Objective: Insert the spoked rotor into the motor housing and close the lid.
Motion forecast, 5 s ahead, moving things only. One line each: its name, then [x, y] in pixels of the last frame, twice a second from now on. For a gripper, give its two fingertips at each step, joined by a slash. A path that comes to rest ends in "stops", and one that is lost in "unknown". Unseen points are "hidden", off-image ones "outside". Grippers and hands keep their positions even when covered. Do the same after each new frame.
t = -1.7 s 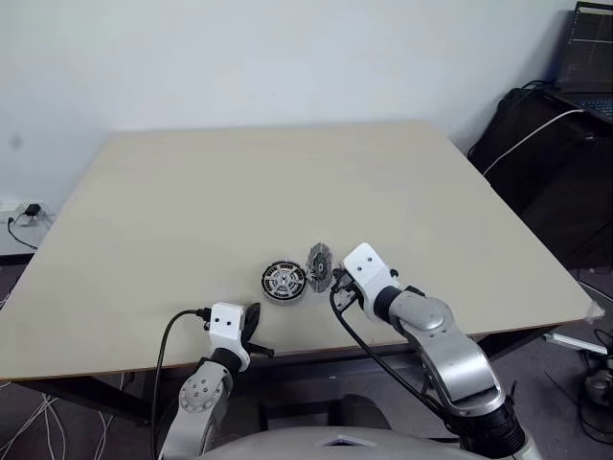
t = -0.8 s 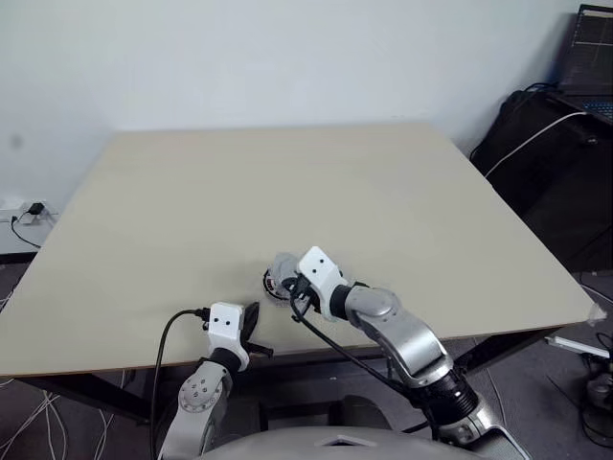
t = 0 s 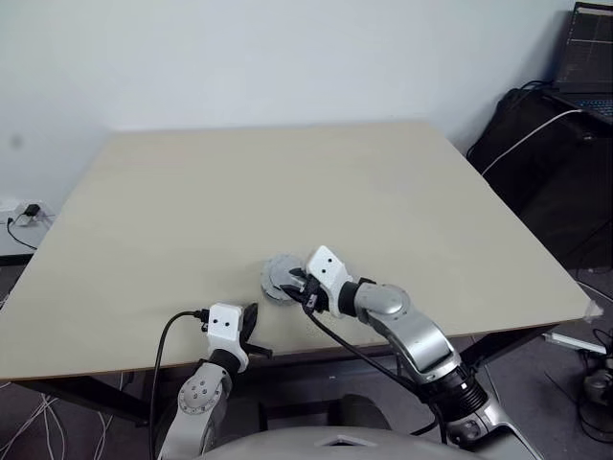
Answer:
left gripper: [253, 304]/[258, 303] [252, 303]/[257, 302] [251, 303]/[256, 302] [251, 303]/[256, 302] [252, 302]/[257, 301] [256, 297]/[260, 297] [266, 283]/[270, 284] [276, 268]/[279, 271] [277, 268]/[280, 271] [278, 271]/[281, 274] [281, 272]/[284, 275]
right gripper: [280, 287]/[288, 271] [281, 287]/[290, 272] [283, 287]/[292, 273] [283, 286]/[292, 273] [281, 284]/[290, 270] [281, 283]/[290, 270] [282, 285]/[291, 273] [283, 287]/[293, 275] [284, 287]/[293, 276] [288, 289]/[297, 278] [304, 299]/[311, 289]

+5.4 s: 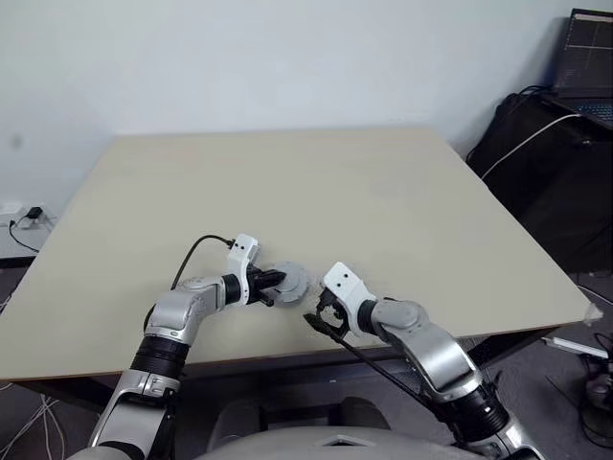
gray round lid: [287, 282] [285, 282] [283, 282] [281, 282] [281, 282] [281, 282] [279, 281] [278, 281] [277, 281] [277, 271] [279, 259]
round motor housing: [286, 286] [285, 286] [283, 286] [281, 287] [281, 287] [281, 287] [279, 287] [278, 287] [277, 287] [278, 277] [280, 265]
left gripper: [284, 272]/[286, 275] [282, 273]/[285, 276] [278, 274]/[281, 277] [275, 274]/[277, 277] [273, 274]/[275, 277] [271, 274]/[274, 277] [259, 267]/[262, 270] [245, 259]/[249, 261] [232, 251]/[236, 252] [231, 252]/[234, 257] [252, 273]/[254, 282]
right gripper: [317, 307]/[322, 297] [314, 286]/[315, 289] [298, 275]/[303, 282] [286, 274]/[293, 282] [283, 274]/[292, 286] [284, 273]/[295, 291] [287, 278]/[294, 292] [288, 280]/[294, 292] [289, 283]/[293, 292] [291, 273]/[295, 284] [293, 262]/[297, 273]

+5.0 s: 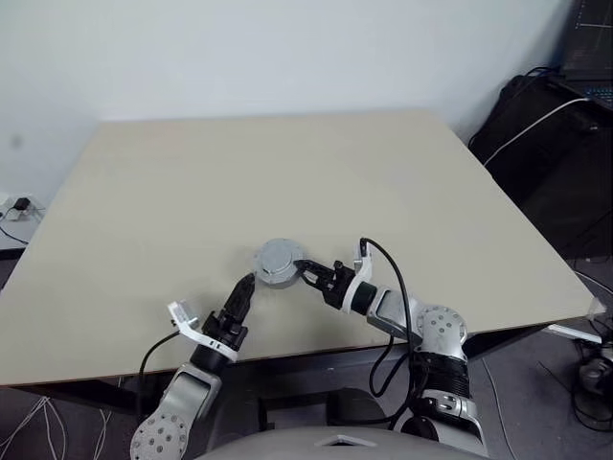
gray round lid: [279, 259] [265, 268] [258, 278] [258, 278] [231, 248] [212, 236] [208, 233] [206, 236] [205, 241] stops
round motor housing: [280, 265] [266, 275] [259, 285] [259, 285] [232, 254] [213, 241] [209, 238] [206, 242] [205, 247] stops
left gripper: [252, 273]/[254, 282] [261, 274]/[261, 286] [258, 276]/[259, 289] [258, 276]/[259, 289] [230, 244]/[232, 259] [212, 229]/[214, 243] [208, 224]/[210, 239] [194, 249]/[209, 258] [172, 293]/[208, 289] [169, 300]/[212, 295] [169, 294]/[214, 288]
right gripper: [293, 262]/[297, 273] [281, 272]/[286, 283] [274, 280]/[279, 292] [271, 284]/[279, 294] [290, 276]/[301, 288] [305, 283]/[332, 269] [303, 287]/[331, 268] [307, 287]/[336, 269] [315, 285]/[345, 269] [330, 277]/[364, 264] [345, 271]/[383, 264]

